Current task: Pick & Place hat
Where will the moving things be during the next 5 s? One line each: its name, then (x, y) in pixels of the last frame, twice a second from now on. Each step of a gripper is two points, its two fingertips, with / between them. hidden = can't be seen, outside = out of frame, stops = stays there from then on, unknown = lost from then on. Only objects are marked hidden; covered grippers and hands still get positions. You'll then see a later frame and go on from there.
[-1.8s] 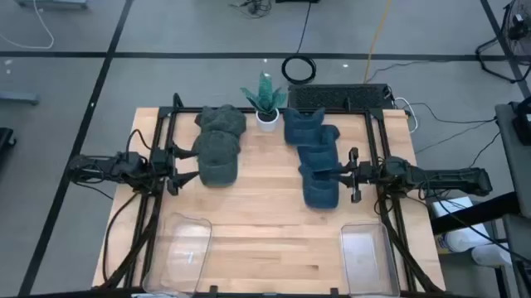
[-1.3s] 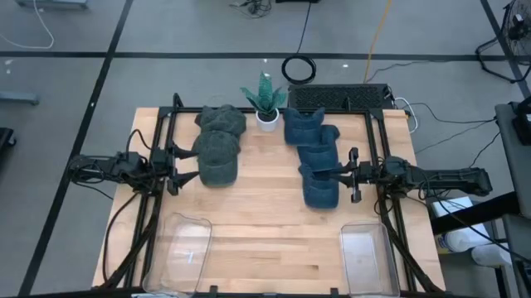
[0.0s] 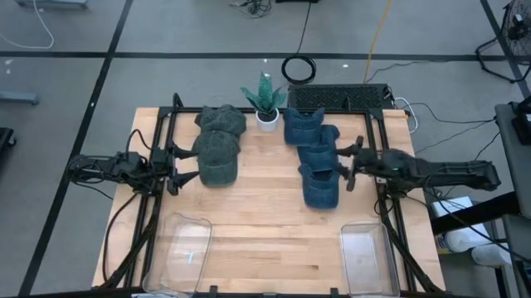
robot's right gripper: (325, 167)/(328, 155) (327, 182)/(329, 169) (325, 183)/(328, 171) (325, 187)/(328, 176) (324, 192)/(325, 181) (322, 192)/(323, 184) (322, 191)/(323, 185) stops

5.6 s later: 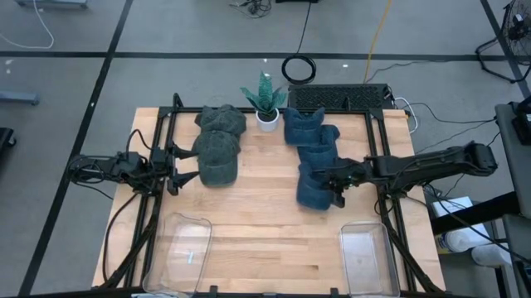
blue cap: (315, 185) (315, 185) (314, 184) (312, 180) (309, 174) (306, 174) (303, 173) (300, 173) (293, 172) (285, 170) (279, 167)
robot's left gripper: (199, 154)/(200, 173) (199, 154)/(200, 173) (199, 154)/(200, 173) (199, 154)/(200, 173) (199, 154)/(200, 173) (199, 154)/(200, 173) (199, 154)/(200, 173) (199, 153)/(200, 172) (197, 150)/(199, 168) (199, 149)/(200, 161) (216, 148)/(217, 162)
robot's right gripper: (320, 186)/(320, 186) (320, 185)/(320, 185) (320, 184)/(320, 184) (319, 181)/(319, 181) (318, 178)/(318, 178) (315, 174)/(315, 174) (314, 173)/(314, 173) (311, 177)/(311, 177) (302, 176)/(302, 176) (296, 172)/(296, 172) (287, 173)/(287, 173)

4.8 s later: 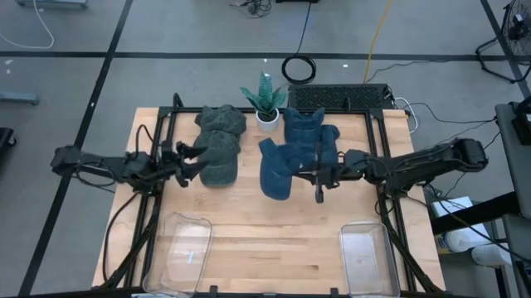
blue cap: (280, 167) (279, 166) (278, 166) (278, 165) (277, 169) (276, 175) stops
robot's left gripper: (209, 148)/(210, 162) (230, 149)/(233, 162) (262, 157)/(265, 173) (269, 158)/(272, 175) (268, 151)/(272, 166) (273, 160)/(268, 175) (259, 153)/(259, 163) (267, 157)/(272, 161) (269, 168)/(277, 169) (278, 183)/(279, 183) (266, 179)/(271, 183)
robot's right gripper: (289, 173)/(289, 173) (286, 173)/(286, 173) (286, 173)/(286, 173) (287, 171)/(287, 171) (287, 177)/(287, 177) (287, 181)/(287, 181) (288, 187)/(288, 187) (288, 184)/(288, 184) stops

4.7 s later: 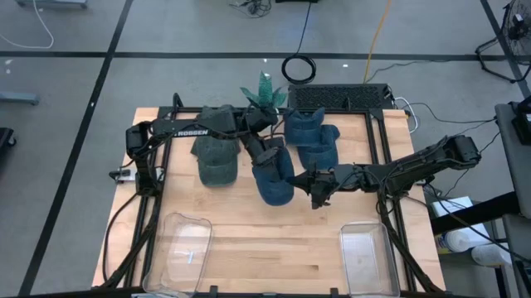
blue cap: (274, 175) (274, 177) (274, 176) (267, 170) (241, 176) (199, 205) (180, 236) (185, 253) (186, 256) (184, 261) (183, 263)
robot's left gripper: (274, 183)/(277, 183) (269, 176)/(273, 181) (271, 180)/(272, 182) (278, 164)/(278, 164) (243, 171)/(243, 171) (202, 216)/(202, 217) (177, 249)/(176, 251) (189, 271)/(188, 273) (185, 259)/(185, 261) (187, 250)/(189, 260) (184, 245)/(184, 257)

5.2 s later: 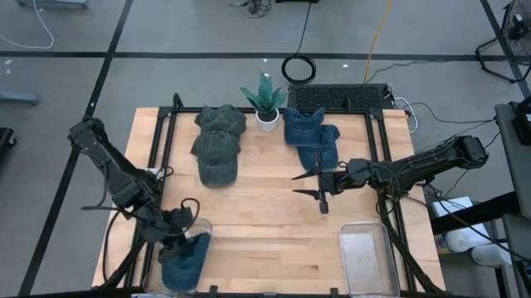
blue cap: (183, 262) (183, 262) (187, 247) stops
robot's left gripper: (189, 248)/(188, 258) (178, 288)/(177, 290) (183, 254)/(183, 256) (184, 260)/(184, 261) (216, 230)/(215, 232) (227, 163)/(227, 175) (222, 143)/(223, 155) (220, 137)/(221, 146) stops
robot's right gripper: (292, 190)/(291, 180) (292, 191)/(291, 181) (292, 191)/(291, 181) (292, 190)/(291, 181) (292, 182)/(292, 173) (308, 167)/(310, 159) (313, 155)/(317, 148) (313, 155)/(317, 148) (310, 165)/(313, 158) (305, 178)/(307, 171) (303, 189)/(304, 181)

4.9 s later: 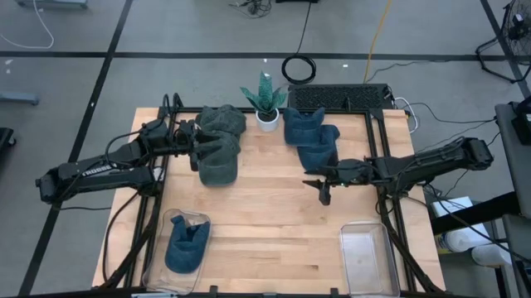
blue cap: (318, 149) (318, 149) (318, 149) (317, 147) (316, 145) (311, 150) (308, 143) (309, 137) (312, 142) stops
blue cap: (303, 127) (303, 127) (303, 127) (302, 127) (301, 126) (300, 131) (300, 138) (301, 137) (300, 139) stops
robot's right gripper: (302, 183)/(304, 176) (319, 183)/(319, 176) (322, 177)/(323, 166) (324, 167)/(325, 156) (323, 160)/(323, 159) (321, 161)/(321, 161) (327, 150)/(327, 150) (332, 148)/(332, 148) stops

